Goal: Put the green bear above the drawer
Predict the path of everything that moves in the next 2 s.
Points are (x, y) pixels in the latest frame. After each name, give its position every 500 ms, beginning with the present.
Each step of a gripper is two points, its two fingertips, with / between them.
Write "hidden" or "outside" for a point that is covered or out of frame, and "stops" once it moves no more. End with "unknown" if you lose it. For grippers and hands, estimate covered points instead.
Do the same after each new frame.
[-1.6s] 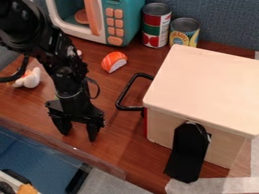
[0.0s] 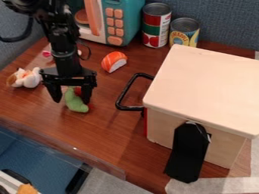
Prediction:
green plush bear: (77, 100) (70, 93) (88, 54) (156, 66) (197, 80)
black robot gripper: (57, 102)/(86, 104) (57, 97)/(79, 98) (77, 61)/(98, 60) (141, 72)/(167, 73) (178, 85)/(212, 90)

